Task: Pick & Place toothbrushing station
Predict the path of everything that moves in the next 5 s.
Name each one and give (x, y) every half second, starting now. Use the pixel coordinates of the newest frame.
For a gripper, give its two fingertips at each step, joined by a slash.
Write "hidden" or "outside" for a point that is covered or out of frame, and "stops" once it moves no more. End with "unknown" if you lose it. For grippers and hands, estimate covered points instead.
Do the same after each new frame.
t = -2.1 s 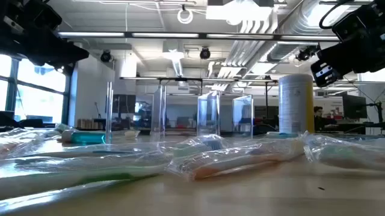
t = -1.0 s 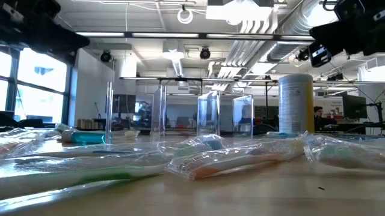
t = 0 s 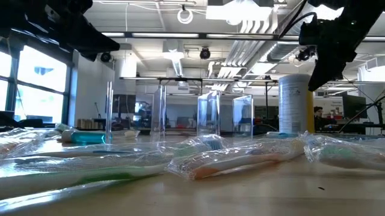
wrapped blue and white toothbrush: (342, 139) (342, 139) (342, 139) (342, 139) (339, 137) (305, 94) (264, 40) (231, 17) (213, 39) (205, 66) (209, 83)
robot's left gripper: (121, 47)/(121, 47) (121, 46)/(121, 46) (121, 47)/(121, 47) (121, 47)/(121, 47) (122, 46)/(122, 46) (121, 46)/(121, 46) (121, 48)/(121, 48) (118, 54)/(118, 54) stops
robot's right gripper: (308, 87)/(309, 91) (324, 113)/(328, 112) (320, 133)/(324, 130) (319, 149)/(322, 145) (316, 143)/(316, 143) (279, 74)/(279, 74) outside outside (211, 6)/(211, 6) (200, 36)/(200, 36) (203, 64)/(203, 64)

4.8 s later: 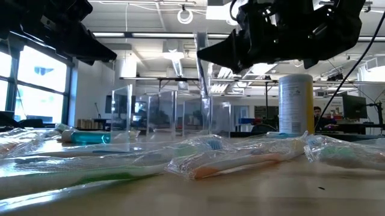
wrapped blue and white toothbrush: (204, 79) (217, 88) (223, 93) (221, 95) (221, 98) (223, 102) stops
clear acrylic organizer: (172, 117) (200, 119) (208, 119) (203, 119) (204, 119) (208, 119) stops
robot's left gripper: (117, 56)/(117, 56) (117, 56)/(117, 56) (118, 55)/(118, 55) (117, 56)/(117, 56) (117, 56)/(117, 56) (117, 56)/(117, 56) (117, 57)/(117, 57) (117, 59)/(116, 58) (107, 72)/(96, 58) (66, 88)/(58, 67) outside
robot's right gripper: (199, 54)/(199, 54) (214, 70)/(214, 70) (213, 73)/(213, 73) (208, 73)/(208, 74) (207, 73)/(207, 73) (204, 87)/(205, 88) (204, 82)/(207, 84) (218, 65)/(225, 68) (232, 50)/(237, 55) (234, 55)/(238, 58) (234, 56)/(238, 58)

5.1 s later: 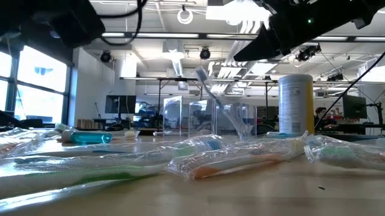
robot's right gripper: (235, 58)/(238, 59) (237, 61)/(238, 61) (258, 71)/(251, 76) (282, 69)/(266, 75) (286, 70)/(269, 76) (288, 70)/(270, 76) (289, 71)/(271, 77) (299, 84)/(280, 90) (307, 96)/(289, 104) (319, 71)/(294, 85) outside

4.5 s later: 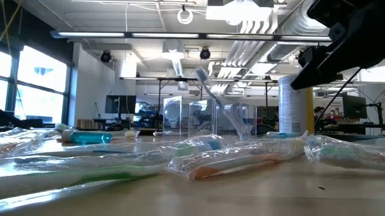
small teal mouthwash bottle: hidden hidden hidden hidden (292, 12) (292, 14) (293, 16) (295, 29) (279, 27) (242, 42) (224, 82)
robot's left gripper: outside outside outside outside (298, 7)/outside (298, 27)/(302, 20) (296, 31)/(300, 25) (293, 37)/(303, 19) (253, 56)/(268, 30) (189, 56)/(200, 54) (178, 63)/(190, 62)
robot's right gripper: (319, 71)/(294, 85) outside outside outside outside outside outside outside/(293, 2) (293, 8)/(284, 14) (243, 27)/(243, 31) (222, 68)/(224, 71)

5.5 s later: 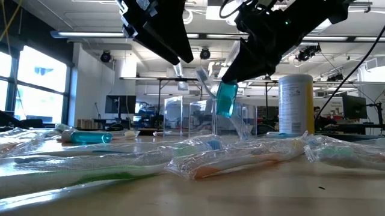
wrapped blue and white toothbrush: (223, 104) (227, 104) (228, 104) (229, 104) stops
clear acrylic organizer: (210, 119) (213, 119) (215, 119) (216, 119) (217, 120) stops
small teal mouthwash bottle: (227, 94) (230, 109) (231, 114) (231, 116) (231, 118) stops
wrapped dark blue toothbrush: (117, 150) (117, 150) (117, 150) (117, 150) (117, 150) (117, 150) (117, 150) (117, 150) (117, 150) (122, 149) (130, 130)
robot's left gripper: (179, 63)/(191, 61) (179, 63)/(191, 61) (179, 64)/(191, 62) (178, 64)/(190, 62) (178, 65)/(190, 63) (177, 67)/(188, 64) (153, 96)/(155, 93) (148, 117)/(148, 118) (152, 147)/(148, 153) (147, 157)/(145, 161) (144, 136)/(144, 136)
robot's right gripper: (224, 80)/(226, 82) (226, 92)/(227, 94) (225, 103)/(226, 104) (226, 103)/(226, 105) (226, 99)/(228, 102) (236, 70)/(235, 75) (299, 36)/(286, 49) (327, 38)/(309, 52) (328, 39)/(311, 53) (328, 39)/(311, 52) (335, 64)/(320, 74)

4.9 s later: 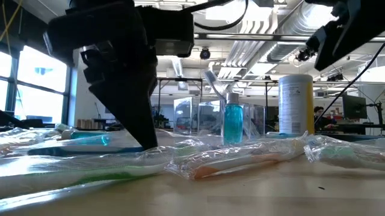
wrapped dark blue toothbrush: (124, 146) (154, 63) hidden (226, 5) (196, 8) (200, 22) (204, 57) (205, 75) (205, 88) (209, 94) (217, 94)
robot's left gripper: (148, 148)/(148, 148) (175, 47)/(175, 47) outside outside outside (200, 14)/(200, 14) (204, 45)/(204, 45) (206, 66)/(206, 66) (206, 76)/(206, 76) (204, 85)/(206, 82) (218, 49)/(219, 37)
robot's right gripper: (334, 59)/(318, 70) (339, 74)/(324, 83) (362, 80)/(342, 88) outside/(374, 80) outside/(375, 71) outside/(360, 66) outside/(360, 65) outside/(359, 62) outside/(359, 61) outside/(359, 61) outside/(351, 35)

